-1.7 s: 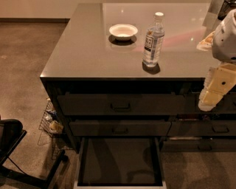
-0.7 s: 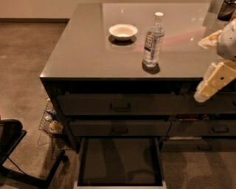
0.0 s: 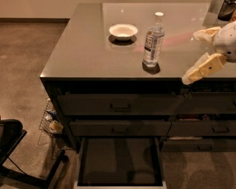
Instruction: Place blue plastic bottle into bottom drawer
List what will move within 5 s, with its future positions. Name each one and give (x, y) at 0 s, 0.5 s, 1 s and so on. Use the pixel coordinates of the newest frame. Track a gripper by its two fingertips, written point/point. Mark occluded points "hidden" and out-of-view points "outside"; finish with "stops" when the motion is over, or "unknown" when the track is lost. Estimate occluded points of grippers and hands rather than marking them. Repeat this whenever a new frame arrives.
clear plastic bottle with white cap: (154, 42) (154, 42) (154, 42) (154, 42) (154, 42) (154, 42) (154, 42) (152, 42) (147, 42) (147, 39) (150, 30)
robot gripper with yellow fingers: (185, 80)/(194, 35) (181, 77)/(194, 35) (177, 74)/(194, 34) (173, 67)/(195, 33) (169, 55)/(195, 32) (165, 49)/(188, 29) (154, 42)/(173, 25) (144, 36)/(158, 23) (139, 32)/(147, 24) (138, 29)/(147, 21) (141, 19)/(150, 10)

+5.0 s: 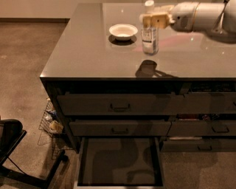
clear plastic bottle with white cap: (150, 30) (171, 16) (181, 30) (180, 55) (168, 74) (156, 94) (147, 111) (141, 127) (137, 135) (127, 142) (119, 151)
robot gripper with yellow fingers: (141, 19)/(150, 10) (168, 5)/(179, 3) (178, 17)/(190, 11) (175, 42)/(187, 30) (163, 64)/(174, 52) (151, 86)/(161, 75) (141, 107)/(151, 95) (136, 126)/(144, 114) (131, 134)/(138, 122) (121, 140)/(128, 129) (114, 150)/(119, 139)

